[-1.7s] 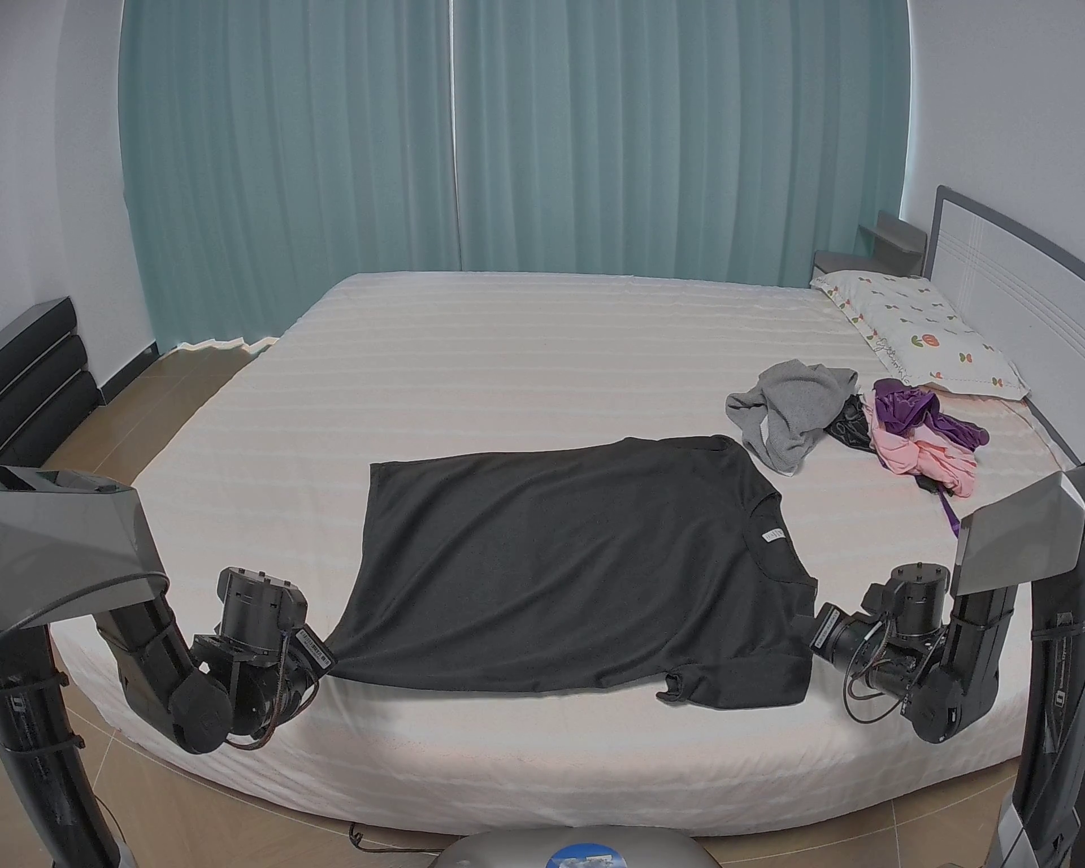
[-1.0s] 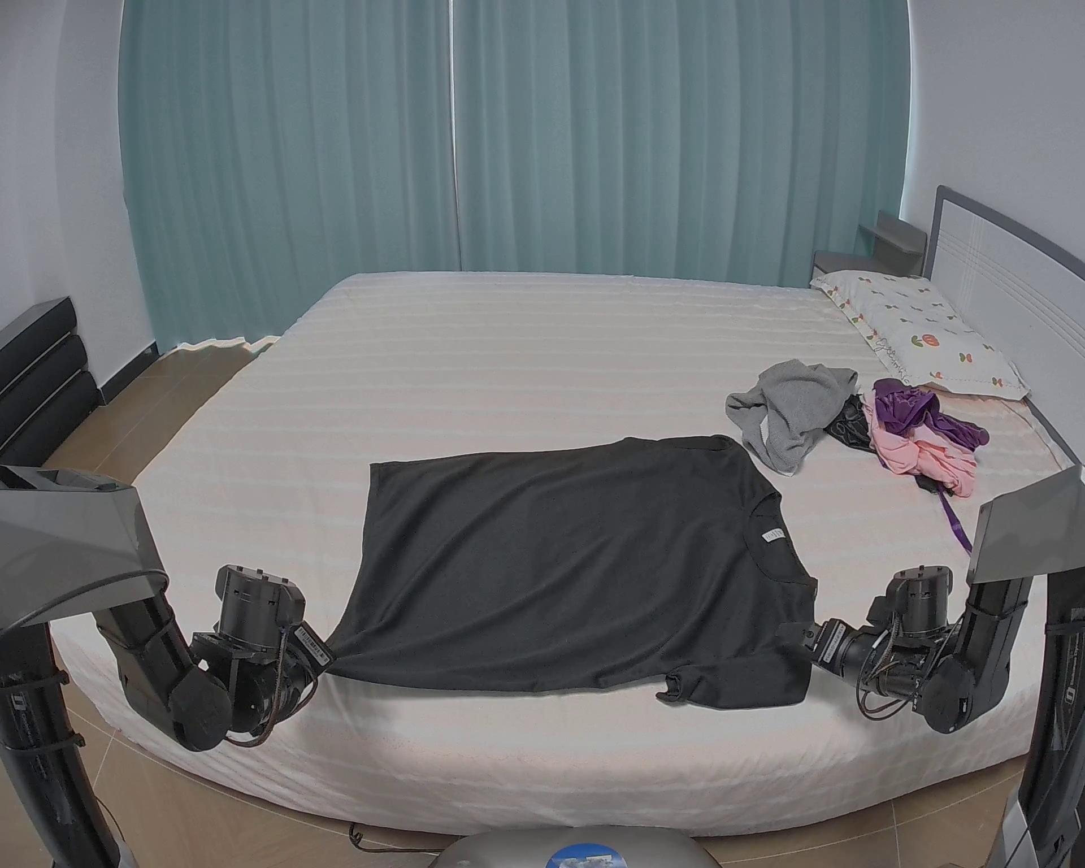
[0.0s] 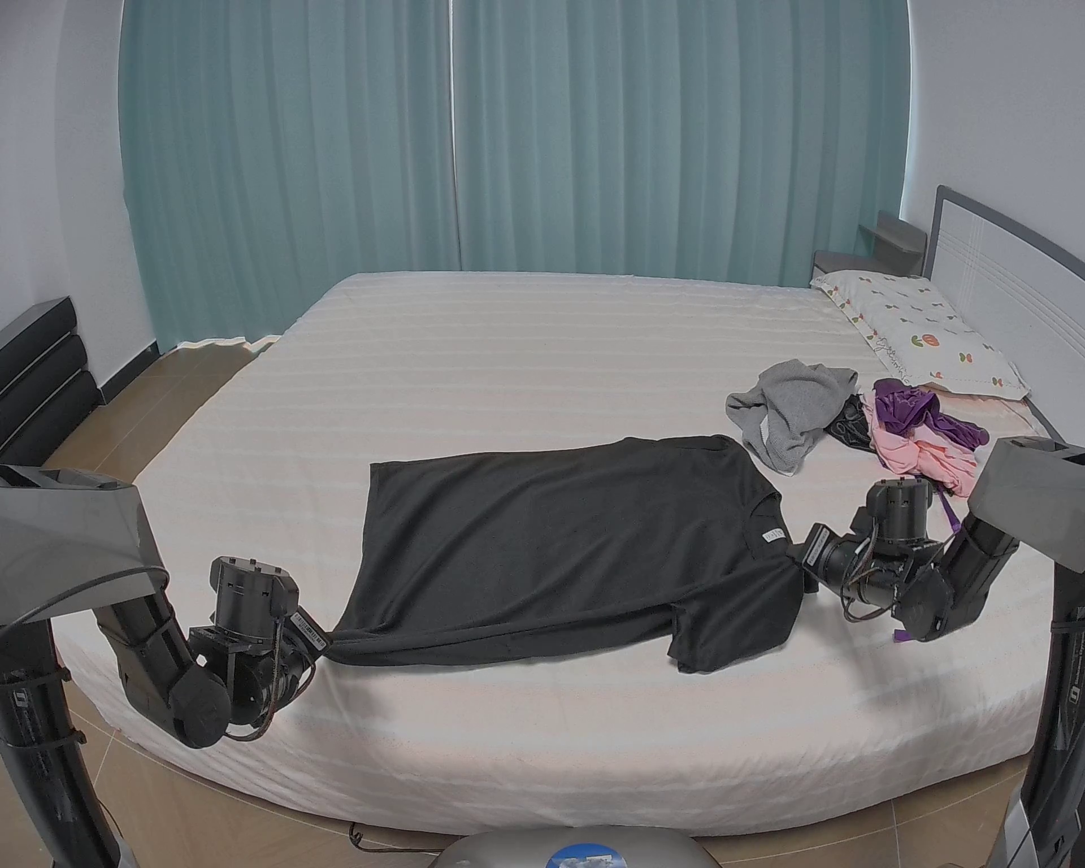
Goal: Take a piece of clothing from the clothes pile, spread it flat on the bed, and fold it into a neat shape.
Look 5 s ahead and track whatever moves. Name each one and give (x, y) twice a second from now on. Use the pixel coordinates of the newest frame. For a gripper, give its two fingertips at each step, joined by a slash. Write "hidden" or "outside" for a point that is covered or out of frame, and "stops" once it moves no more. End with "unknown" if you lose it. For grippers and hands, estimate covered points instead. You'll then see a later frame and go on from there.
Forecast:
black T-shirt: (580, 554) (574, 549) (573, 548) (573, 548) (573, 548) (576, 551) (589, 569) (598, 600) stops
robot's left gripper: (300, 644)/(303, 641) (300, 643)/(303, 640) (301, 646)/(304, 643) (302, 648)/(305, 645) (303, 649)/(306, 646) (303, 648)/(306, 645) (299, 656)/(303, 653) (295, 685)/(298, 683) (304, 705)/(308, 703) (307, 713)/(311, 712) (306, 717)/(310, 716)
robot's right gripper: (792, 553)/(795, 555) (763, 519)/(784, 535) (752, 535)/(797, 568) (713, 604)/(762, 631) (704, 603)/(751, 626) (749, 617)/(752, 618) (820, 677)/(822, 679) (845, 749)/(848, 750) (810, 735)/(860, 741) (801, 697)/(849, 710) (822, 718)/(824, 719)

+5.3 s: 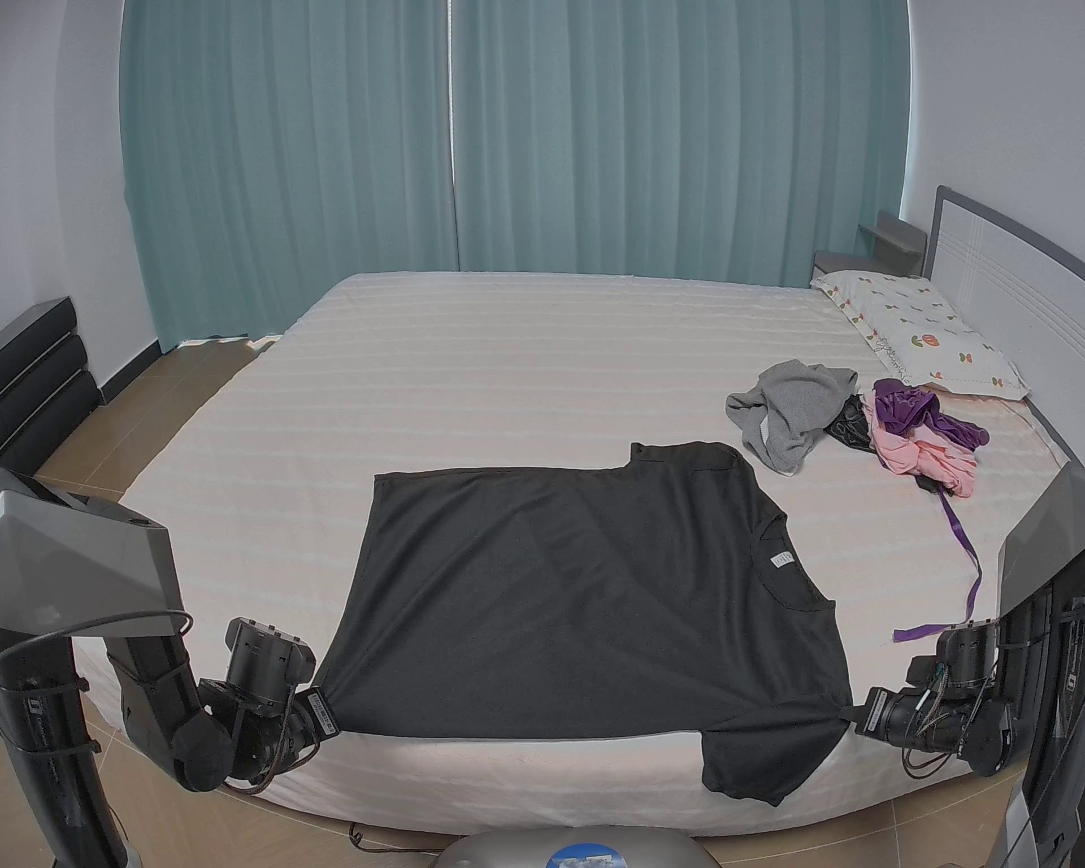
black T-shirt: (597, 609) (601, 615) (603, 620) (602, 620) (602, 620) (602, 622) (603, 643) (606, 656) (623, 659) (641, 661) (641, 661)
robot's left gripper: (304, 717)/(308, 716) (305, 723)/(309, 722) (306, 735)/(322, 729) (280, 736)/(349, 711) (282, 696)/(346, 657) (293, 683)/(352, 637) (297, 683)/(355, 636) (299, 684)/(355, 635) (303, 680)/(358, 630) (323, 626)/(377, 571) (368, 524)/(416, 470)
robot's right gripper: (843, 714)/(846, 715) (861, 733)/(863, 734) (859, 745)/(862, 746) (831, 717)/(882, 724) (833, 631)/(875, 662) (817, 610)/(848, 658) (815, 612)/(845, 661) (813, 617)/(844, 665) stops

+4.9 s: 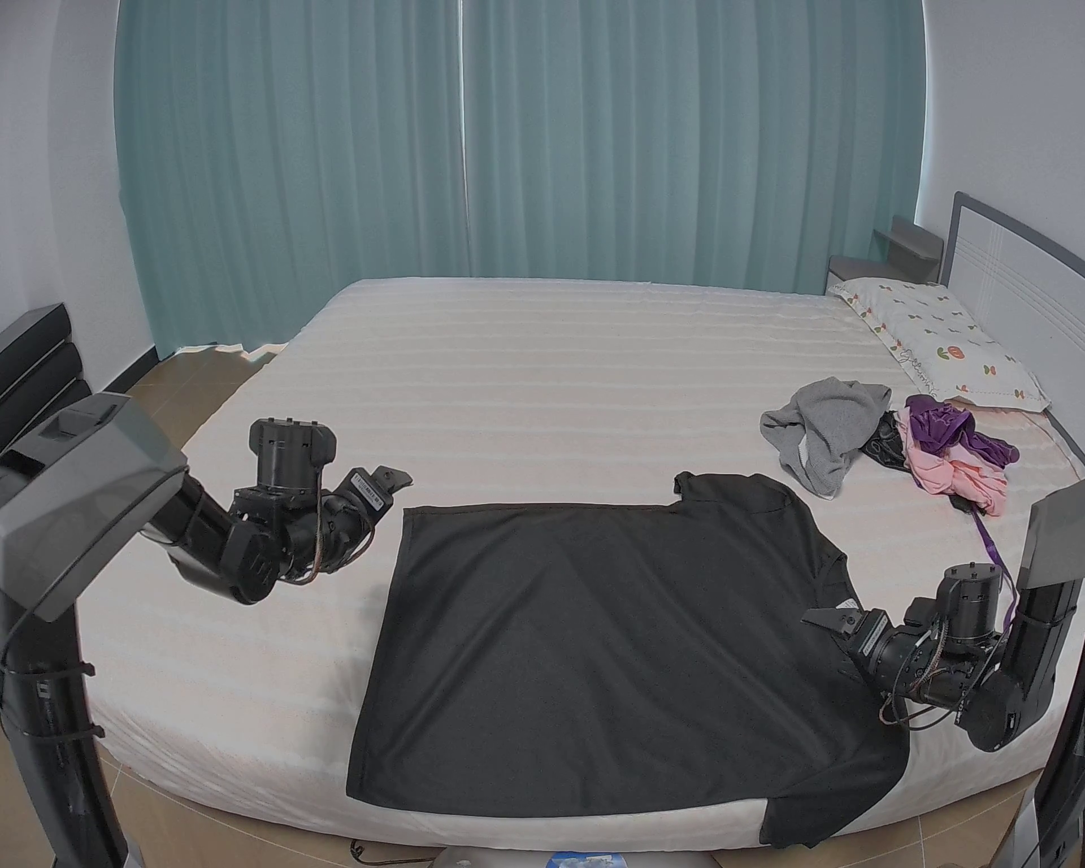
robot's left gripper: (359, 540)/(407, 484) (386, 493)/(431, 448) (399, 520)/(444, 478) (412, 502)/(415, 499) (398, 491)/(401, 489) (389, 492)/(391, 489) (380, 501)/(382, 498) (382, 504)/(384, 501) stops
robot's right gripper: (807, 618)/(839, 665) (800, 625)/(834, 671) (797, 627)/(831, 674) (800, 613)/(833, 660) (809, 544)/(845, 590) (796, 480)/(841, 519) (779, 478)/(822, 511) (783, 500)/(809, 519) (807, 523)/(810, 525) (821, 547)/(824, 548) (799, 525)/(843, 548)

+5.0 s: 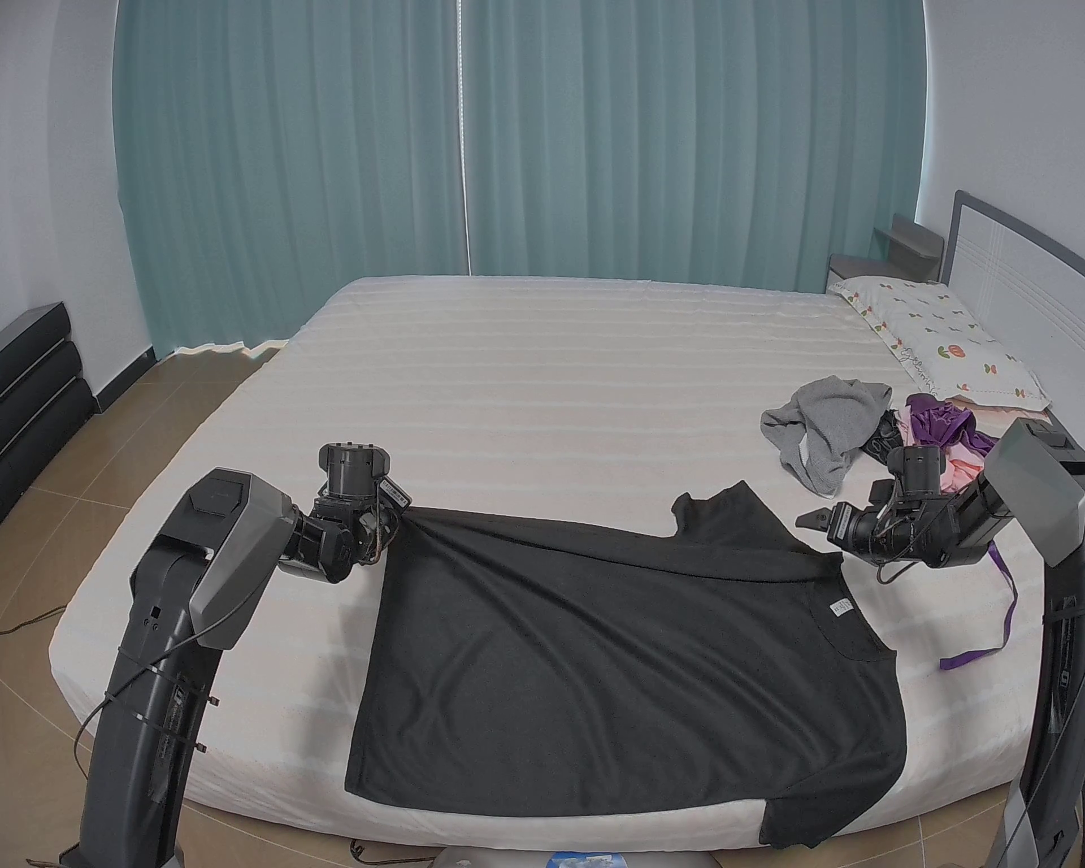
black T-shirt: (634, 666) (634, 666) (635, 665) (636, 663) (634, 641) (634, 629) (634, 647) (634, 649) (633, 647) (632, 641) (629, 622)
robot's left gripper: (382, 509)/(384, 507) (382, 511)/(384, 509) (383, 511)/(385, 508) (386, 507)/(389, 504) (385, 486)/(388, 483) (390, 478)/(393, 476) (387, 512)/(416, 489) (354, 524)/(401, 483) (329, 592)/(378, 543) (333, 696)/(384, 638) (333, 711)/(385, 652)
robot's right gripper: (799, 525)/(843, 548) (764, 512)/(808, 541) (772, 529)/(800, 546) (795, 510)/(798, 511) (820, 441)/(822, 442) (821, 433)/(823, 435) (795, 469)/(829, 494) (813, 489)/(853, 526) (840, 544)/(877, 589) (853, 635)/(885, 679) (852, 656)/(884, 699)

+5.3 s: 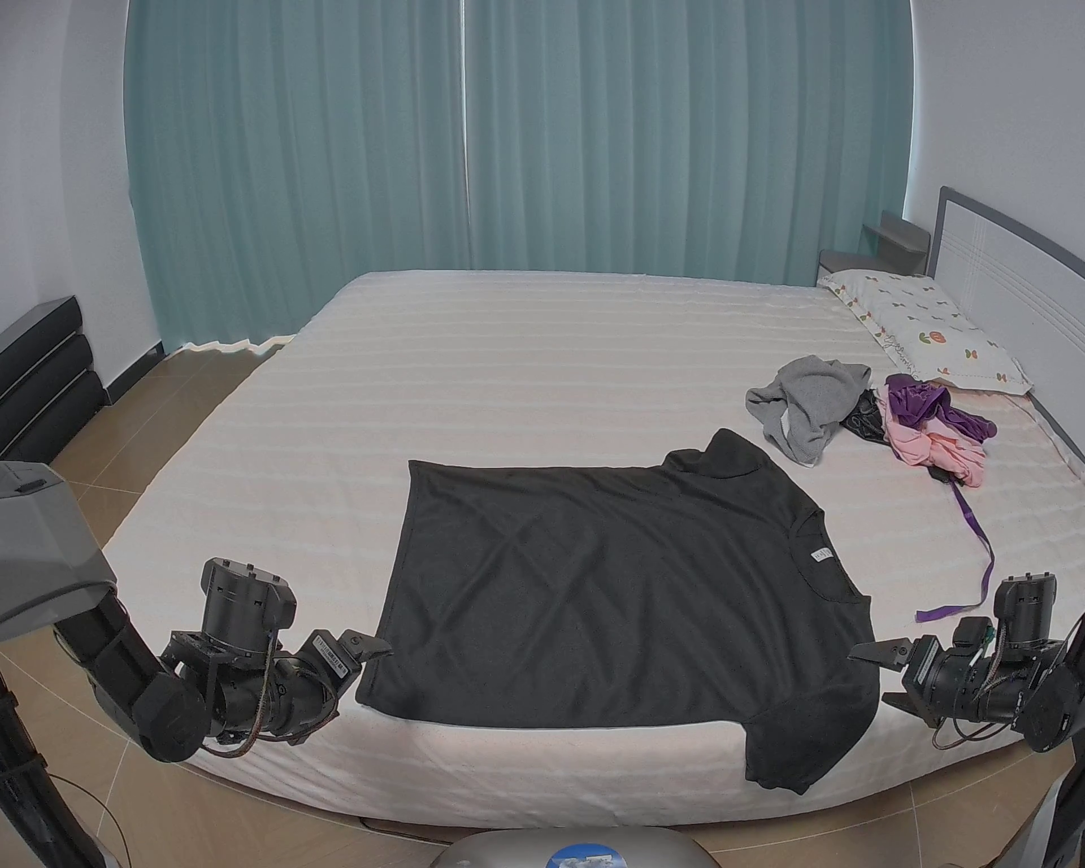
black T-shirt: (626, 598) (617, 597) (587, 602) (575, 604) (575, 604) (574, 604) (572, 604) stops
robot's left gripper: (335, 711)/(386, 651) (355, 709)/(403, 645) (340, 700)/(389, 638) (287, 689)/(338, 649) (281, 696)/(337, 668) (295, 690)/(344, 667) (292, 684)/(296, 682) (294, 688)/(297, 686) stops
robot's right gripper: (853, 654)/(885, 696) (852, 648)/(884, 689) (835, 639)/(868, 675) (812, 651)/(845, 684) (807, 659)/(841, 692) (809, 657)/(843, 690) (808, 660)/(842, 691) (791, 651)/(830, 681) (775, 645)/(818, 673) (804, 612)/(807, 614) (796, 577)/(810, 590)

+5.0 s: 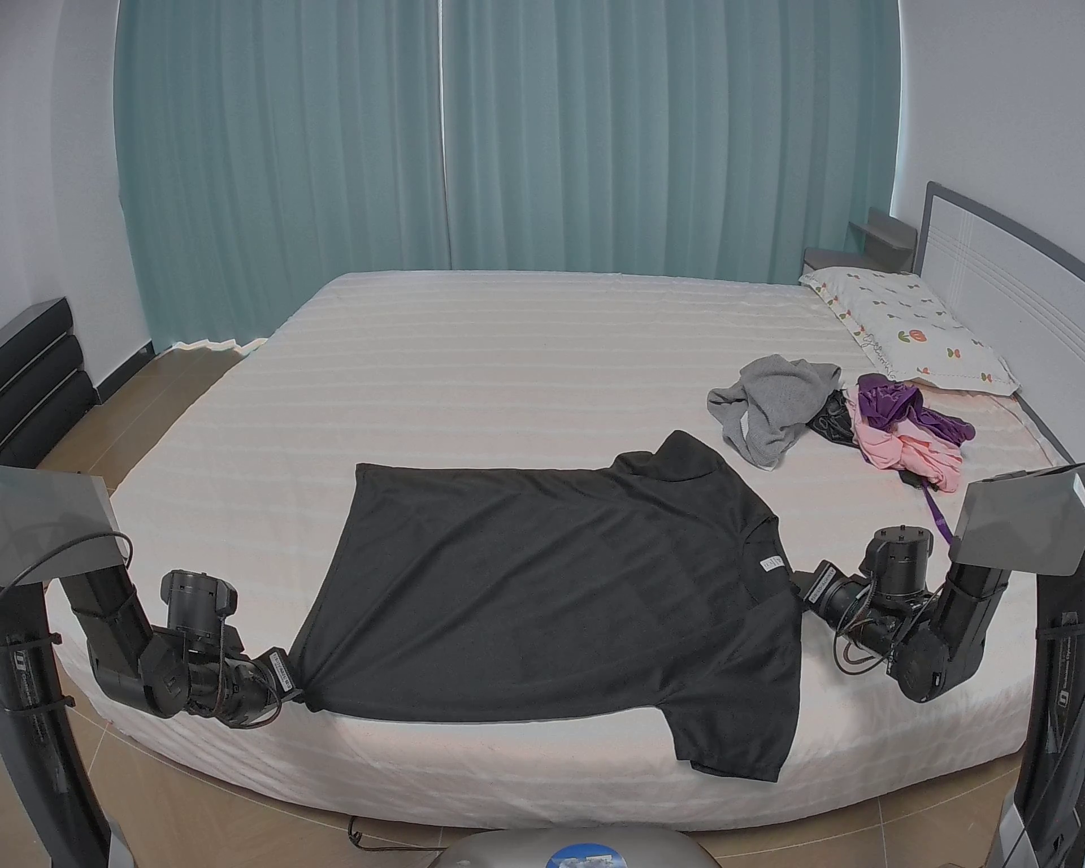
black T-shirt: (566, 597) (566, 597) (566, 597) (566, 597) (567, 597) (571, 600) (573, 611) (575, 624) (577, 637) (578, 652) (580, 663)
robot's left gripper: (297, 694)/(301, 692) (297, 694)/(301, 692) (298, 697)/(301, 695) (298, 698)/(301, 696) (298, 698)/(301, 696) (295, 698)/(298, 696) (289, 708)/(293, 707) (289, 737)/(293, 736) (287, 752)/(291, 752) (279, 771)/(283, 771) (272, 780)/(276, 780)
robot's right gripper: (796, 577)/(810, 590) (786, 599)/(830, 635) (764, 667)/(809, 692) (753, 674)/(799, 699) (786, 691)/(789, 692) (817, 705)/(819, 706) (825, 734)/(827, 735) (838, 753)/(841, 753) (846, 769)/(849, 769) (854, 787)/(857, 786) (861, 785)/(865, 784)

